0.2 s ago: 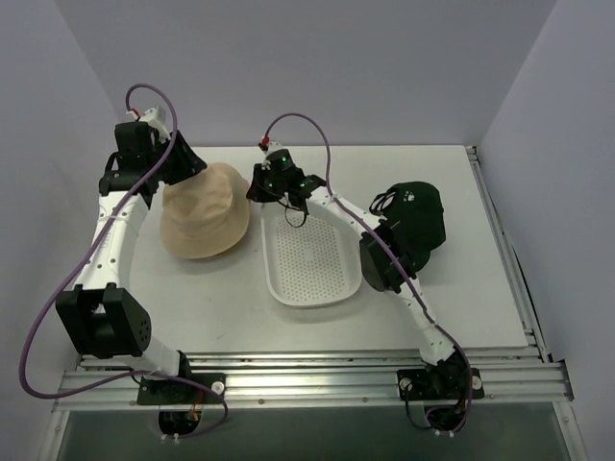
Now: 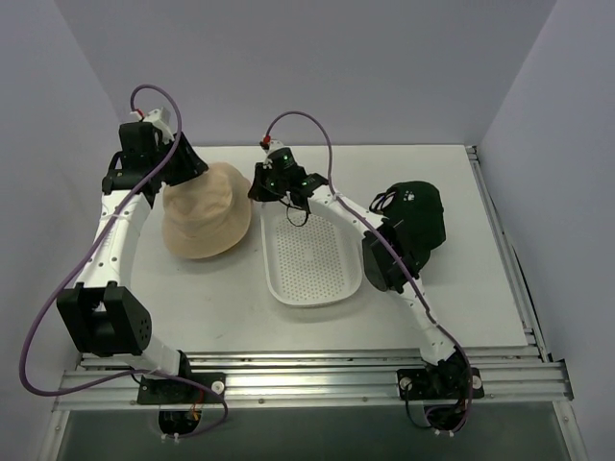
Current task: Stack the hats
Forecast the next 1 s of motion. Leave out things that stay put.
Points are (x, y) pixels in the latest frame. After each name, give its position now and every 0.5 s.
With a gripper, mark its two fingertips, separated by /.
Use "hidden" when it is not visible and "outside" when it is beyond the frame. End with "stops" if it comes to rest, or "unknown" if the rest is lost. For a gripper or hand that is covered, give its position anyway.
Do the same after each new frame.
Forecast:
robot's left gripper: (193, 170)/(207, 165) (196, 161)/(226, 153) (266, 183)/(297, 191)
robot's right gripper: (249, 193)/(249, 193) (265, 171)/(265, 171) (306, 178)/(341, 172)

